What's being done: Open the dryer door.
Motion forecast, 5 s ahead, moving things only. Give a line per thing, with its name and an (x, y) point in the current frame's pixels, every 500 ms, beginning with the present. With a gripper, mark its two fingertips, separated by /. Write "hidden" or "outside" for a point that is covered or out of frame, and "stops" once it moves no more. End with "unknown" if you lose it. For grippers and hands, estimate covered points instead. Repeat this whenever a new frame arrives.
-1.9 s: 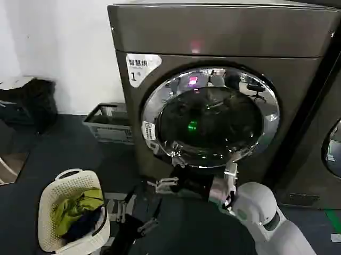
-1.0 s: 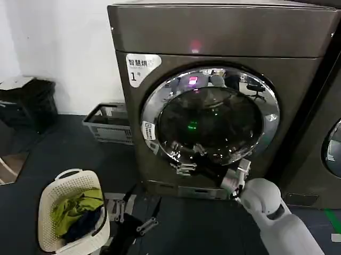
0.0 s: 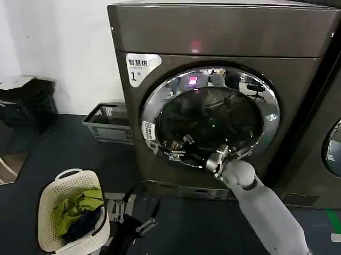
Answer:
round glass dryer door with chrome rim: (210, 117) (210, 117) (210, 117) (210, 117) (210, 117) (210, 117) (209, 123) (207, 131) (207, 141) (213, 151) (220, 156)
left gripper: (135, 184)/(160, 197) (136, 186)/(161, 198) (136, 186)/(162, 199) (136, 186)/(161, 198) (136, 185)/(161, 198) (135, 184)/(160, 197) (125, 181)/(150, 194) (112, 176)/(138, 188) (109, 170)/(133, 181) (111, 162)/(134, 174) (123, 153)/(145, 167)
right gripper: (158, 148)/(174, 133) (152, 146)/(167, 132) (148, 145)/(164, 131) (144, 142)/(160, 129) (142, 141)/(157, 128) (142, 143)/(156, 130) (139, 157)/(154, 139) (139, 180)/(153, 155) (145, 209)/(158, 174) (160, 232)/(172, 190) (185, 239)/(189, 199)

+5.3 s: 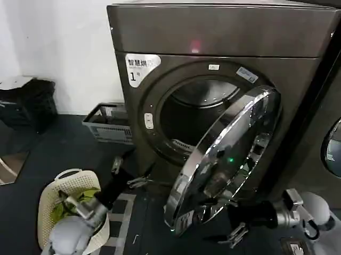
round glass dryer door with chrome rim: (223, 158) (223, 158) (238, 167) (275, 177) (304, 179) (321, 176) (328, 173) (331, 172) (332, 172) (334, 169) (334, 169)
left gripper: (134, 149)/(155, 162) (165, 147)/(183, 168) (196, 157)/(213, 184) (228, 167)/(246, 199) (268, 188)/(279, 225) (312, 215)/(313, 254) (336, 223)/(338, 254) (316, 217)/(326, 254) (308, 203)/(323, 239) (306, 168)/(316, 198) (301, 168)/(316, 196)
right gripper: (202, 239)/(199, 203) (227, 250)/(226, 215) (282, 254)/(281, 227) outside outside outside outside outside outside outside outside

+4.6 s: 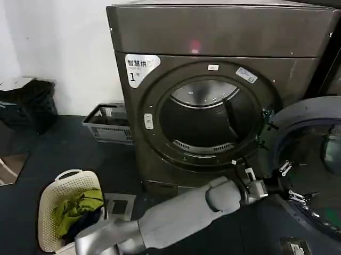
left gripper: (307, 164)/(319, 193) (300, 169)/(315, 197) (303, 171)/(322, 200) (332, 173)/(337, 212) (277, 171)/(288, 209) (199, 167)/(222, 195) (154, 160)/(174, 177) (120, 159)/(141, 166) (99, 170)/(123, 174) (86, 183)/(111, 186) (81, 196)/(107, 200)

